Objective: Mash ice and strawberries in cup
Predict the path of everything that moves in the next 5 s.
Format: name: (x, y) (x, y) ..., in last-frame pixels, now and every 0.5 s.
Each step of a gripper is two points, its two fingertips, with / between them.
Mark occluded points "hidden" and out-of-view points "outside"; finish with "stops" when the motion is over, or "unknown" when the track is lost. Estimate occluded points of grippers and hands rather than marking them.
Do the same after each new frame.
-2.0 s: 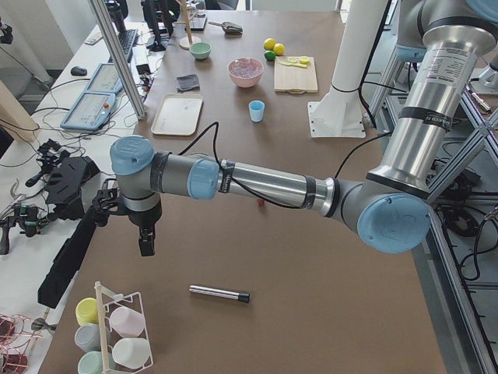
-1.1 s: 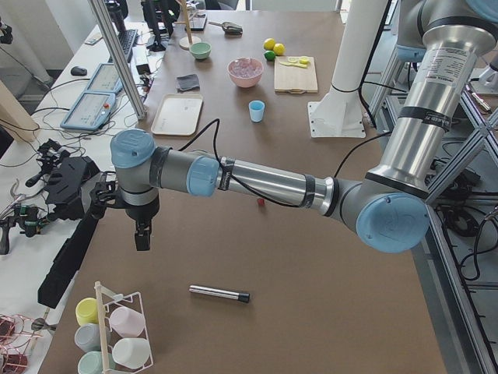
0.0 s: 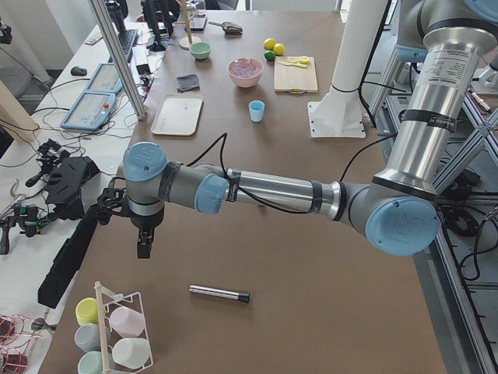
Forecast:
robot's left gripper: (147, 257)/(152, 228) (147, 259)/(152, 230) (145, 244)/(152, 217) (148, 222)/(157, 196) (149, 219)/(158, 193) (147, 214)/(157, 189) (146, 208)/(157, 184) stops
robot's right gripper: outside outside outside (230, 4)/outside (232, 14)/(231, 8) (236, 33)/(236, 26) (243, 52)/(243, 44) (247, 64)/(247, 55) (246, 69)/(247, 59) stops

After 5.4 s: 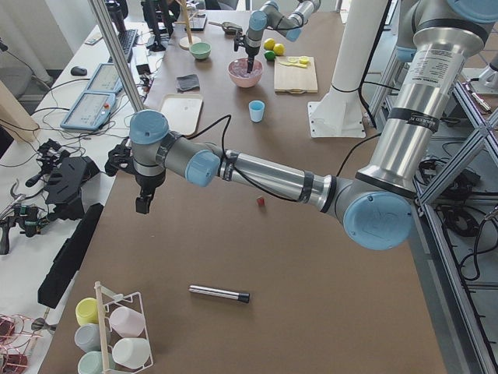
clear ice cube: (248, 73) (248, 73) (248, 73) (248, 73) (248, 74) (247, 73) (242, 68) (237, 62) (239, 68) (245, 78) (250, 87)
robot's right gripper: (248, 74)/(248, 63) (244, 72)/(245, 62) (243, 74)/(244, 64) (246, 76)/(246, 67) (247, 77)/(247, 68) (245, 75)/(246, 69) (241, 69)/(242, 63) (236, 62)/(237, 57) (234, 64)/(234, 59) (242, 77)/(241, 73) (250, 92)/(248, 88)

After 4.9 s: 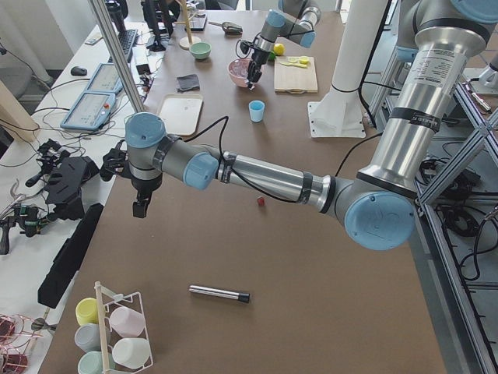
clear ice cube: (250, 87) (251, 91) (252, 96) (253, 100) (254, 101) (255, 103) (255, 104) hidden hidden hidden hidden
robot's left gripper: (143, 215)/(153, 190) (144, 217)/(153, 192) (144, 220)/(153, 194) (144, 221)/(153, 195) (142, 223)/(151, 196) (142, 226)/(151, 200) (143, 228)/(151, 202) (142, 228)/(151, 202) (142, 228)/(150, 202) (140, 227)/(149, 200) (136, 221)/(146, 195)
robot's right gripper: (249, 91)/(247, 87) (255, 100)/(252, 95) (254, 102)/(251, 98) (252, 102)/(249, 98) (253, 104)/(250, 100) (255, 106)/(252, 102) (255, 106)/(252, 101) (256, 106)/(251, 99) (253, 97)/(246, 89) (241, 77)/(235, 70) (235, 62)/(231, 55)

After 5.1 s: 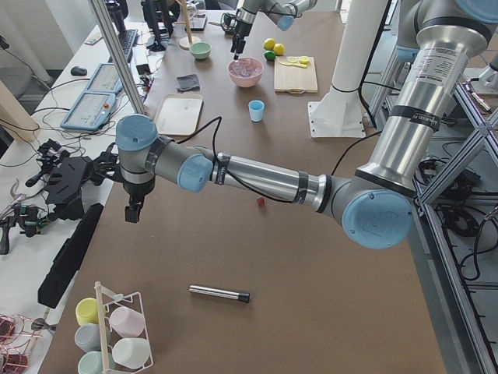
robot's left gripper: (136, 220)/(145, 194) (133, 213)/(144, 188) (133, 209)/(144, 184) (134, 210)/(145, 185) (134, 210)/(145, 185) (133, 209)/(144, 184) (133, 210)/(144, 185) (133, 210)/(144, 185) (130, 207)/(141, 183) stops
robot's right gripper: (234, 61)/(231, 54) (236, 57)/(235, 49) (238, 61)/(238, 53) (242, 68)/(242, 59) (243, 73)/(242, 64) (241, 75)/(241, 65) (241, 74)/(241, 70) (241, 73)/(241, 70) (239, 69)/(239, 69) (238, 66)/(238, 66) (239, 70)/(239, 65)

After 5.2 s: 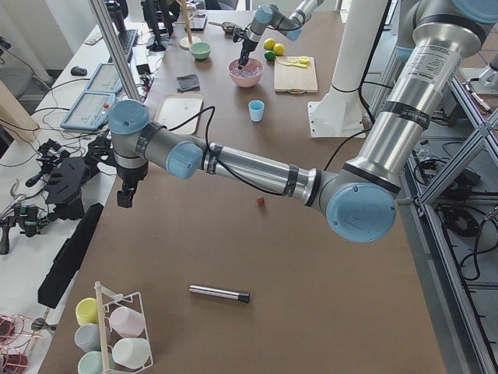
clear ice cube: (244, 74) (244, 74) (243, 73) (242, 71) (241, 68) (237, 66) (234, 63) (235, 65) (237, 69) (239, 74) (242, 81)
robot's right gripper: (240, 73)/(240, 64) (242, 76)/(242, 66) (243, 76)/(242, 71) (242, 73)/(242, 70) (240, 69)/(240, 66) (238, 65)/(238, 62) (234, 63)/(234, 60) (232, 63)/(232, 60) (235, 67)/(234, 64) (239, 75)/(238, 72) (242, 82)/(241, 79)

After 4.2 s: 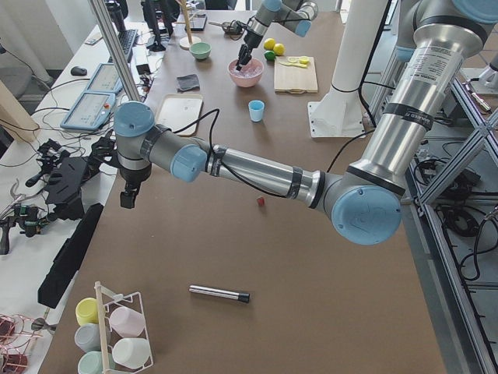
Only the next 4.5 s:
clear ice cube: (237, 70) (241, 77) (244, 84) (245, 89) (247, 93) (250, 96) (253, 98) hidden hidden hidden
robot's left gripper: (131, 206)/(142, 181) (131, 206)/(143, 181) (132, 205)/(143, 181) (132, 207)/(143, 182) (134, 209)/(145, 184) (135, 212)/(146, 187) stops
robot's right gripper: (237, 70)/(236, 68) (241, 78)/(240, 75) (243, 85)/(241, 83) (245, 91)/(244, 89) (247, 94)/(246, 91) (251, 97)/(249, 94) (254, 99)/(252, 97) (255, 100)/(253, 97) (256, 101)/(253, 98) (257, 100)/(250, 93)

